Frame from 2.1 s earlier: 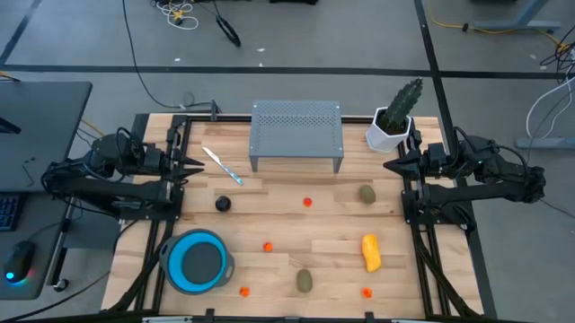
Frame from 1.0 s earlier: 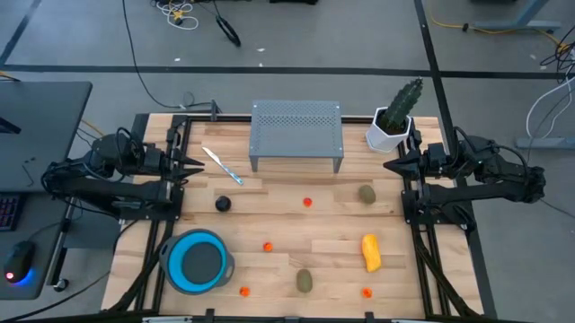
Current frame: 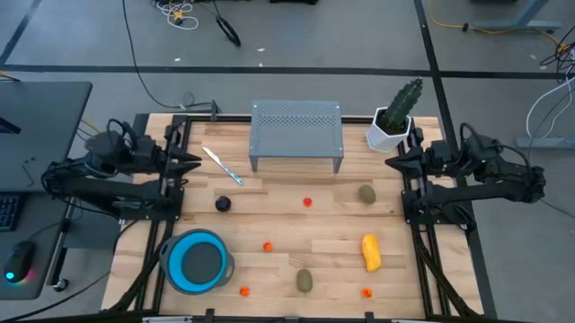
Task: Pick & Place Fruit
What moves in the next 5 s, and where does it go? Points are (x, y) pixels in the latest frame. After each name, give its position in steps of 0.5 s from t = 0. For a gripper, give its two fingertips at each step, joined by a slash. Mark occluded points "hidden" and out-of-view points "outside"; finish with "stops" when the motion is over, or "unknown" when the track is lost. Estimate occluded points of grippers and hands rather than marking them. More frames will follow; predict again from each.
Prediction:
blue and gray colander: (197, 261) (197, 261) (197, 261) (197, 261) (197, 261) (197, 261) (197, 261) (197, 261) (197, 264) (204, 263) (228, 238)
robot's left gripper: (203, 158)/(202, 163) (220, 154)/(220, 158) (241, 185)/(241, 188) (242, 210)/(242, 214) (205, 226)/(205, 231) (204, 224)/(205, 239) (202, 227)/(202, 241) (202, 228)/(203, 239) (203, 234)/(203, 235) (205, 240)/(205, 241) (222, 212)/(222, 213)
robot's right gripper: (384, 162)/(384, 162) (370, 145)/(370, 145) (335, 163)/(335, 163) stops

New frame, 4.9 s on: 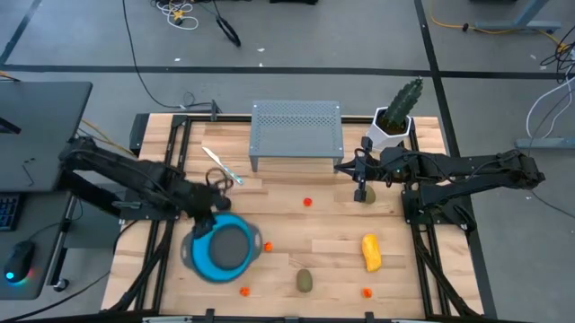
blue and gray colander: (222, 248) (254, 199) (271, 159) (289, 118) (300, 107) (311, 106) (296, 116) (286, 117) (283, 120) stops
robot's left gripper: (217, 222)/(217, 222) (239, 180)/(239, 180) (261, 131)/(262, 131) (270, 107)/(271, 108) (279, 100)/(280, 100) (291, 98)/(292, 99) (276, 106)/(277, 106) (265, 106)/(265, 106) (261, 110)/(262, 110) (261, 111)/(264, 112) (258, 101)/(264, 105)

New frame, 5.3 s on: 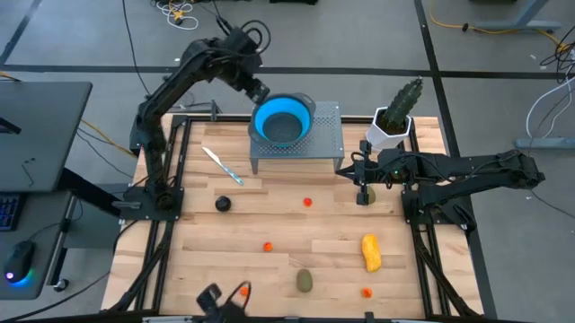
dark round plum: (223, 204) (223, 204) (223, 204) hidden (223, 204) (223, 204) (223, 204) (223, 204) (238, 187) (259, 155) (272, 125)
robot's left gripper: (254, 87)/(260, 92) (241, 107)/(245, 112) (233, 164)/(235, 167) (221, 196)/(225, 201) (216, 195)/(227, 207) (218, 198)/(231, 209) (220, 196)/(233, 207) (221, 197)/(231, 204) (238, 185)/(246, 195) (255, 143)/(265, 158) (271, 106)/(281, 120)

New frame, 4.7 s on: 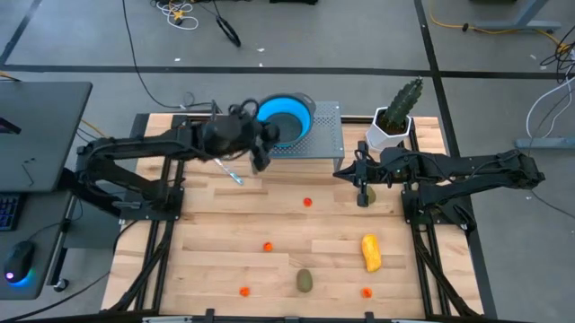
dark round plum: (270, 135) (273, 117) (281, 126) (286, 123) stops
robot's left gripper: (270, 123)/(279, 139) (272, 105)/(282, 117) (273, 104)/(285, 119) (269, 128)/(277, 145) (264, 169)/(268, 185) (256, 182)/(260, 197) (265, 187)/(270, 201) (269, 191)/(274, 206) stops
robot's right gripper: (334, 175)/(334, 174) (333, 174)/(333, 174) (333, 174)/(333, 174) (326, 185)/(326, 185) (310, 199)/(310, 196) (306, 211)/(305, 204) (304, 206)/(304, 197) (306, 203)/(307, 193) (308, 200)/(310, 191) (306, 201)/(308, 192) (306, 202)/(307, 196)

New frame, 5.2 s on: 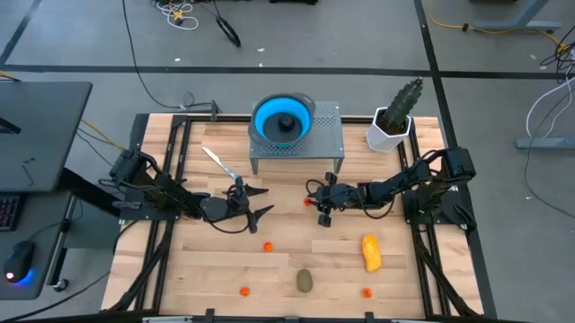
small red fruit: (307, 202) (307, 202) (297, 191) (290, 160) (289, 126) (291, 127) (292, 135) stops
robot's right gripper: (306, 202)/(307, 197) (307, 200)/(307, 199) (300, 194)/(300, 194) (286, 156)/(286, 156) (292, 124)/(293, 124) (291, 126)/(292, 123) (287, 131)/(290, 122) (294, 170)/(296, 161) (333, 200)/(336, 188) (360, 205)/(369, 190) (362, 200)/(371, 185)

